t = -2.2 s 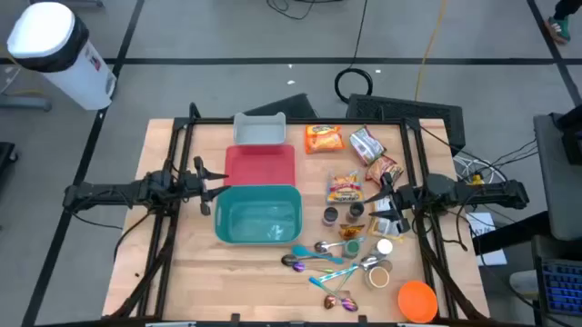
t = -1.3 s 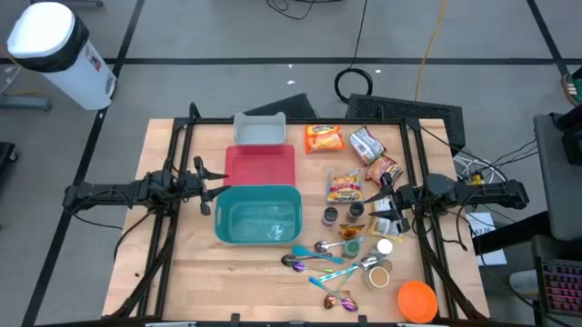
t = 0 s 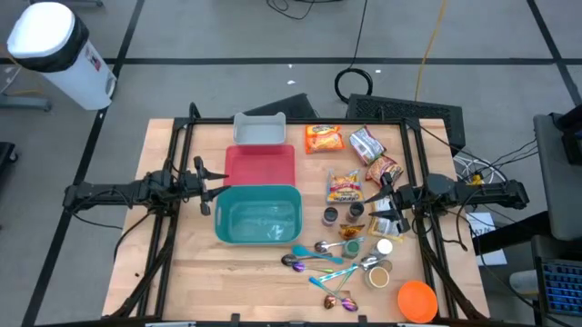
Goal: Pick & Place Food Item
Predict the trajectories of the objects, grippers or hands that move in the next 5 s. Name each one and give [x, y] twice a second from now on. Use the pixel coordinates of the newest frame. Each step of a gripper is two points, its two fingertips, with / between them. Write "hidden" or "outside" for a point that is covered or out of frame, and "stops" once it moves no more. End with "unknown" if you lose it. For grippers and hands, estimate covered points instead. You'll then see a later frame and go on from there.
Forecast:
robot's right gripper: [368, 215]/[365, 204] [368, 215]/[365, 204] [368, 215]/[365, 204] [368, 215]/[365, 204] [368, 215]/[365, 204] [368, 215]/[365, 204] [368, 215]/[365, 204] [368, 215]/[365, 204] [369, 213]/[366, 203] [376, 208]/[372, 197] [376, 195]/[373, 184]

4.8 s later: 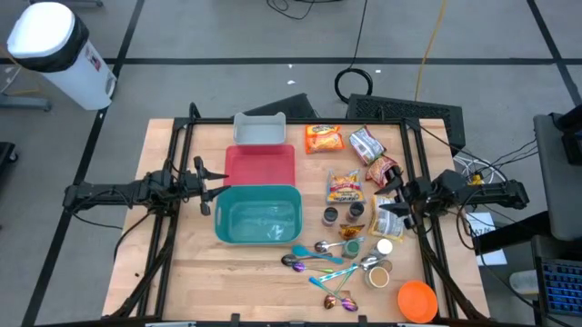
green and purple snack bag: [367, 145] [367, 145] [367, 145] [367, 145] [367, 145] [356, 143] [343, 140] [328, 146] [313, 155] [306, 164] [306, 179]
robot's left gripper: [230, 176]/[231, 186] [230, 176]/[231, 186] [230, 176]/[231, 186] [230, 176]/[231, 186] [230, 176]/[231, 186] [229, 175]/[231, 185] [220, 161]/[223, 170] [202, 142]/[206, 150] [216, 138]/[221, 146] [263, 135]/[269, 155] [295, 147]/[296, 166]
robot's right gripper: [379, 206]/[374, 195] [363, 181]/[366, 167] [354, 151]/[365, 141] [355, 147]/[367, 140] [356, 144]/[364, 140] [359, 140]/[359, 140] [345, 135]/[345, 135] [325, 144]/[325, 144] [312, 149]/[312, 149] [308, 166]/[308, 166] [308, 176]/[308, 176]

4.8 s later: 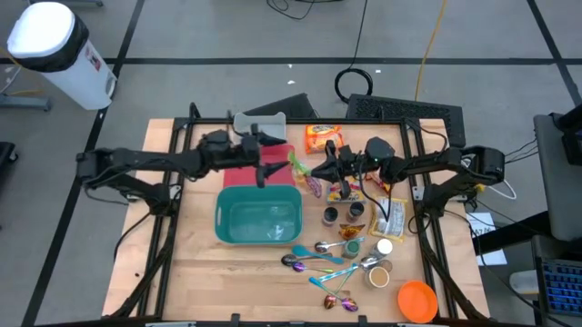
green and purple snack bag: [306, 175] [307, 184] [306, 184] [305, 183] [286, 166] [262, 138] [246, 115] [250, 114] [253, 120] [249, 122] [245, 124]
robot's left gripper: [288, 141]/[291, 161] [297, 163]/[293, 183] [296, 171]/[291, 186] [290, 172]/[290, 173] [273, 155]/[273, 155] [252, 120]/[253, 120] [236, 112]/[236, 112] [241, 112]/[241, 112] [245, 118]/[246, 118] [241, 121]/[242, 121] [237, 122]/[238, 122]

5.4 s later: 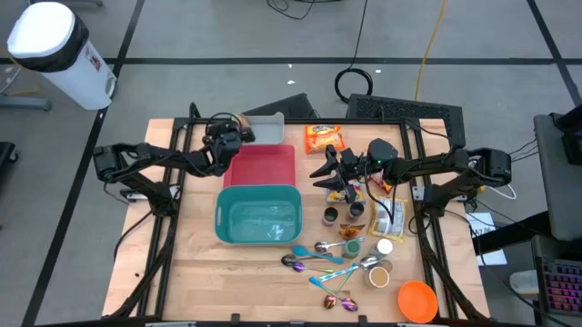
orange snack bag: [324, 139] [324, 139] [324, 139] [324, 139] [324, 139] [324, 139] [324, 139] [327, 140] [332, 141] [323, 154] [317, 168]
robot's left gripper: [234, 123]/[235, 122] [233, 123]/[235, 122] [229, 119]/[234, 119] [225, 113]/[236, 114] [240, 117]/[251, 124] [238, 115]/[249, 121] [239, 115]/[250, 122] [239, 116]/[250, 122] [240, 113]/[250, 119] [261, 113]/[269, 122] [305, 131]/[306, 149]
robot's right gripper: [313, 183]/[310, 177] [313, 183]/[310, 177] [313, 184]/[310, 177] [310, 175]/[308, 168] [324, 147]/[331, 141] [336, 141]/[345, 138] [336, 145]/[342, 143] [337, 143]/[337, 143] [331, 133]/[331, 133] [323, 148]/[323, 148] [318, 162]/[318, 162]

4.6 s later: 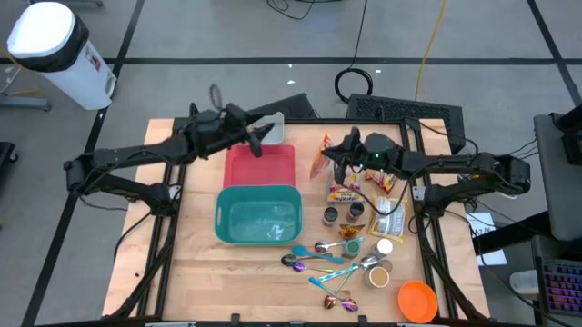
orange snack bag: [321, 157] [316, 171] [313, 190] [310, 190] [311, 193] [316, 208] [314, 213] [307, 205] [309, 209] [314, 217] [315, 218]
robot's left gripper: [268, 113]/[276, 124] [310, 132]/[311, 149] [314, 154]/[307, 170] [303, 147]/[294, 162] [315, 174]/[302, 187] [313, 185]/[299, 196] [305, 181]/[291, 192] [305, 151]/[294, 161] [308, 185]/[296, 197] [306, 199]/[292, 210] [302, 200]/[296, 206]
robot's right gripper: [321, 151]/[321, 151] [316, 168]/[316, 168] [315, 183]/[315, 183] [315, 183]/[315, 183] [316, 191]/[316, 191] [323, 206]/[323, 206] [329, 208]/[329, 208] [318, 186]/[318, 186] [316, 197]/[316, 197] [320, 207]/[320, 207] [320, 208]/[320, 208]

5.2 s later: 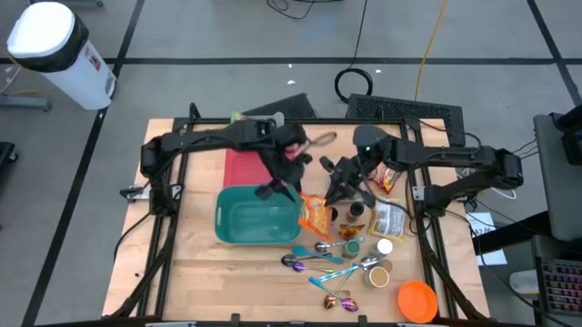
orange snack bag: [316, 216] [313, 200] [317, 189] [318, 176] [316, 185] [311, 200] [309, 203] [309, 203] [306, 201] [294, 177] [284, 147]
robot's left gripper: [300, 192]/[293, 198] [293, 157]/[284, 161] [297, 147]/[291, 154] [280, 109]/[281, 116] [281, 147]/[276, 157] [299, 173]/[285, 194] [307, 177]/[297, 192] [307, 183]/[300, 193] [305, 185]/[304, 185] [289, 156]/[289, 157] [281, 133]/[281, 133]
robot's right gripper: [324, 203]/[324, 203] [322, 191]/[322, 191] [324, 184]/[324, 184] [322, 166]/[322, 166] [322, 177]/[322, 177] [316, 193]/[316, 193] [316, 196]/[316, 196] [316, 196]/[316, 196] [316, 196]/[316, 196] [314, 178]/[314, 178] [315, 157]/[314, 155]

